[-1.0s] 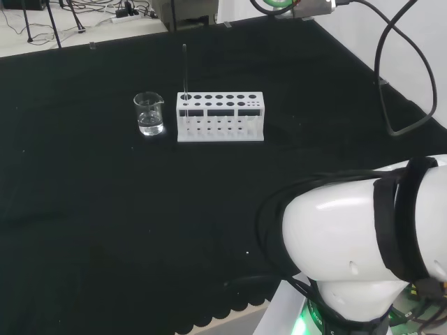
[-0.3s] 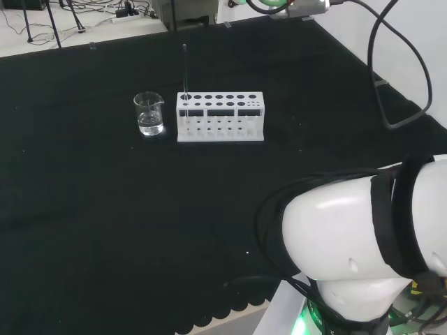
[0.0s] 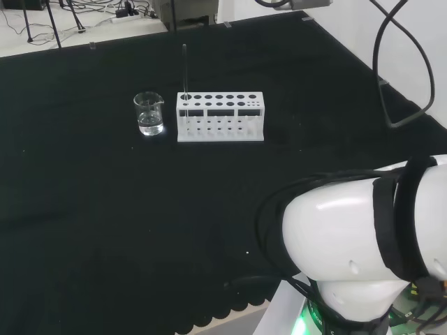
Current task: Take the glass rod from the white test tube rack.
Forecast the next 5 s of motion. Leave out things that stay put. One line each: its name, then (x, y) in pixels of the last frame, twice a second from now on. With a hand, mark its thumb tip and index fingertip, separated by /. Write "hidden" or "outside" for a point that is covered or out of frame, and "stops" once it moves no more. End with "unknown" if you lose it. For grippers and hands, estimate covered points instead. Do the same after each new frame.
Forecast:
white robot hand: outside outside outside (179, 6)/(170, 1) (178, 13)/(169, 5) (181, 20)/(172, 11) (184, 35)/(175, 25) (185, 48)/(177, 38) (184, 59)/(177, 49) (184, 65)/(177, 56) (184, 66)/(178, 58)

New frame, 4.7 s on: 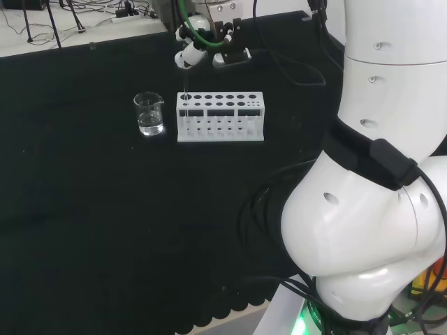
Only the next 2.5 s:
clear glass rod: (186, 88) (186, 88) (185, 88) (185, 85) (184, 69) (183, 53)
white robot hand: (184, 66)/(177, 57) (184, 66)/(178, 58) (184, 66)/(178, 59) (184, 63)/(178, 57) (182, 48)/(175, 41) (180, 32)/(173, 25)

